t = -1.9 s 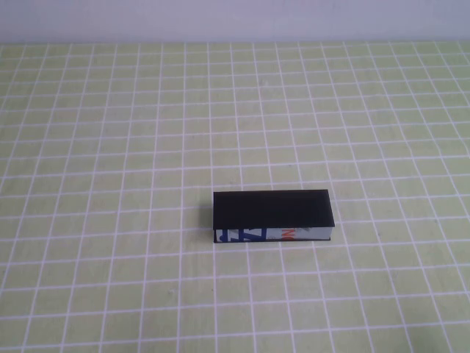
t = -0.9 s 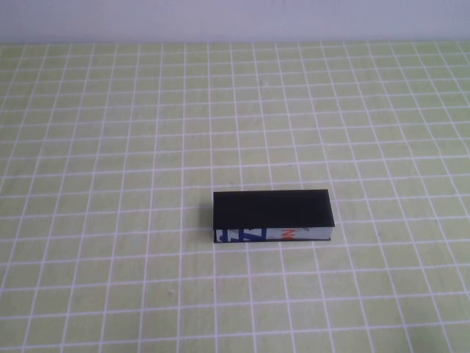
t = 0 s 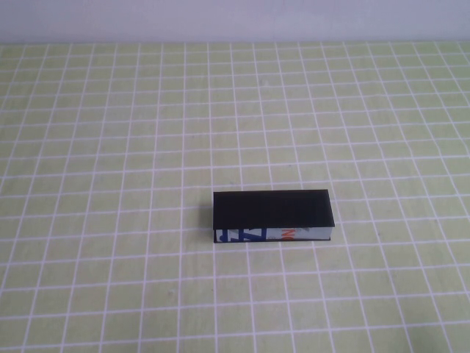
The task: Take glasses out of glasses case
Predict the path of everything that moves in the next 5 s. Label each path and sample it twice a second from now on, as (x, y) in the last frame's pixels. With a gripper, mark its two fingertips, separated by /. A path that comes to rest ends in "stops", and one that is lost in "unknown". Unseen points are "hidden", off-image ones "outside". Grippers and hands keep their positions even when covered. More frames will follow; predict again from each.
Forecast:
robot's left gripper: outside outside (37, 303)/(37, 303) (108, 200)/(108, 200) (197, 174)/(197, 174) (224, 178)/(224, 178) (225, 182)/(225, 182) stops
robot's right gripper: outside outside outside outside outside outside outside (432, 242)/(432, 242) (289, 237)/(289, 236) (272, 240)/(278, 216) (269, 232)/(272, 215)

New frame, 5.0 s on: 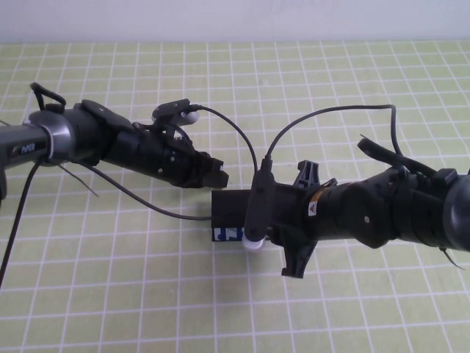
robot's left gripper: (225, 182)/(225, 182) (225, 183)/(225, 183) (209, 163)/(209, 163) (207, 210)/(207, 210) (212, 212)/(212, 212) (214, 204)/(214, 204) (225, 205)/(225, 205) stops
robot's right gripper: (269, 232)/(272, 215) (268, 218)/(268, 215) (264, 205)/(265, 204) (264, 206)/(264, 204) (263, 204)/(263, 203) (262, 202)/(262, 201) (261, 202)/(261, 201) (240, 226)/(245, 220) (264, 211)/(264, 211) (281, 173)/(281, 173) (280, 165)/(281, 165)

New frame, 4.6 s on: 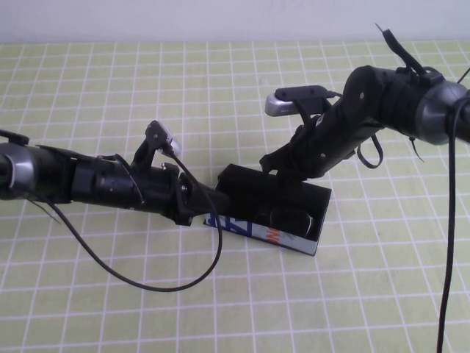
black glasses case with printed side: (269, 210) (271, 205) (273, 201) (275, 196) stops
black-framed glasses: (268, 216) (268, 217) (268, 217) (268, 218) (268, 218) (269, 216) (270, 208) (338, 145) (397, 240) (393, 250) (390, 261)
robot's left gripper: (227, 204)/(227, 204) (227, 204)/(227, 204) (224, 194)/(224, 194) (212, 188)/(212, 188) (211, 188)/(212, 188) (211, 188)/(212, 188) (211, 188)/(212, 188) (209, 158)/(209, 158) (208, 155)/(208, 155) (207, 161)/(207, 161) (196, 114)/(196, 114)
robot's right gripper: (281, 180)/(281, 180) (272, 165)/(272, 165) (266, 216)/(273, 198) (261, 207)/(268, 188) (260, 214)/(267, 196) (262, 221)/(269, 203) (265, 206)/(266, 204) (329, 139)/(331, 138) (390, 231)/(392, 231) (376, 254)/(392, 255) (412, 231)/(428, 230)

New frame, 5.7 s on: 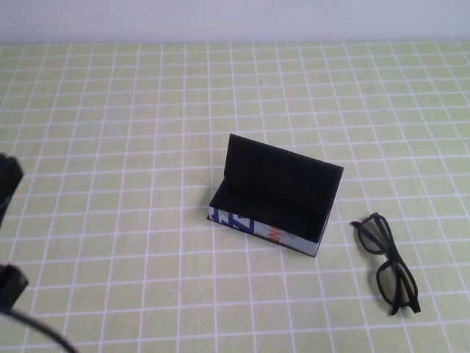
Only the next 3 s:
robot's left gripper: (16, 162)/(16, 162) outside outside stops

